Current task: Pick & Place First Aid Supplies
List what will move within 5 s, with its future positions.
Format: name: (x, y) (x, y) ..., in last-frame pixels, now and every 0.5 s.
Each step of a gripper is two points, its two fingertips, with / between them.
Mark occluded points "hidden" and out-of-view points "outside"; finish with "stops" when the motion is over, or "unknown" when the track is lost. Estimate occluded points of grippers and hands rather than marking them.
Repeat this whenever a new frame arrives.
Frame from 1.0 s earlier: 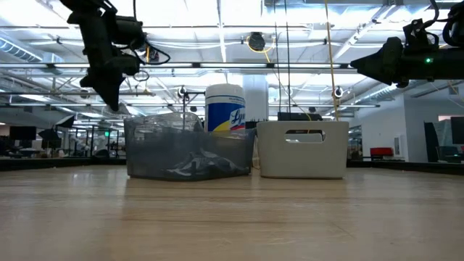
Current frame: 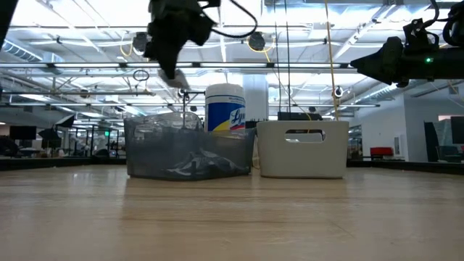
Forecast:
small white packet: (175, 79) (175, 112) (176, 146) (178, 153) (179, 156) (178, 156) (177, 156) (176, 156) (171, 156) (166, 156) (166, 156)
translucent gray bin: (188, 148) (188, 148) (188, 148) (188, 148) (188, 148) (186, 148) (183, 148) (180, 148) (166, 147) (158, 147) (158, 147)
robot's left gripper: (169, 81)/(169, 81) (183, 85)/(183, 85) (170, 138)/(171, 138) (170, 143)/(173, 140) (205, 122)/(211, 112) (237, 116)/(238, 109) (262, 116)/(260, 114) (246, 149)/(246, 149) (225, 150)/(225, 150) (216, 149)/(216, 150) (219, 94)/(220, 95)

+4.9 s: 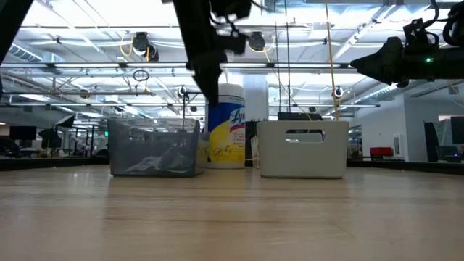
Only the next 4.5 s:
robot's left gripper: (217, 107)/(218, 108) (209, 72)/(212, 65) (163, 62)/(168, 55) (135, 83)/(136, 79) (124, 78)/(125, 73) stops

